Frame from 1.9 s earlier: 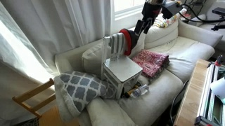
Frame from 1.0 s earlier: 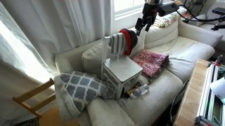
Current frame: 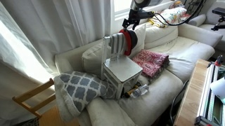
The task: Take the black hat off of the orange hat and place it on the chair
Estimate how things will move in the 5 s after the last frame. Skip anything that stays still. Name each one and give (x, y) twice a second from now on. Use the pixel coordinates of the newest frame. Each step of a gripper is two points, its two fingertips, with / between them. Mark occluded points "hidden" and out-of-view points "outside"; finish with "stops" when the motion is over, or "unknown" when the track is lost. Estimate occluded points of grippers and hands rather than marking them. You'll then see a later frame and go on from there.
gripper: (133, 30)/(125, 32) (133, 29)/(125, 30) (131, 30)/(126, 30) (129, 31)/(126, 30) (129, 30)/(126, 30) (128, 30)/(127, 29) (129, 31)/(127, 30) (128, 31)/(128, 31) (129, 32)/(126, 30) (127, 31)/(127, 31) (128, 29)/(127, 29)

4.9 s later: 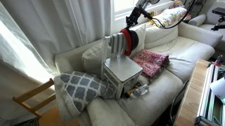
black hat: (131, 40) (133, 38) (137, 37) (143, 35) (152, 38) (151, 48) (147, 54) (142, 56) (136, 59) (133, 62) (129, 66)
gripper: (127, 30)/(127, 30) (129, 28)/(129, 28) (134, 25)/(134, 25) (142, 23)/(141, 23) (149, 26)/(149, 26) (149, 37)/(149, 37) (142, 41)/(142, 41) (136, 45)/(135, 45) (126, 56)/(126, 57) (120, 65)/(119, 65) (114, 64)/(112, 65)

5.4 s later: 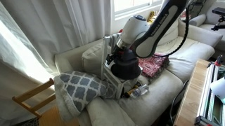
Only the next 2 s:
gripper: (114, 62)/(108, 64) (122, 54)/(114, 55) (143, 34)/(137, 33) (160, 20)/(155, 16) (165, 13)/(160, 8)

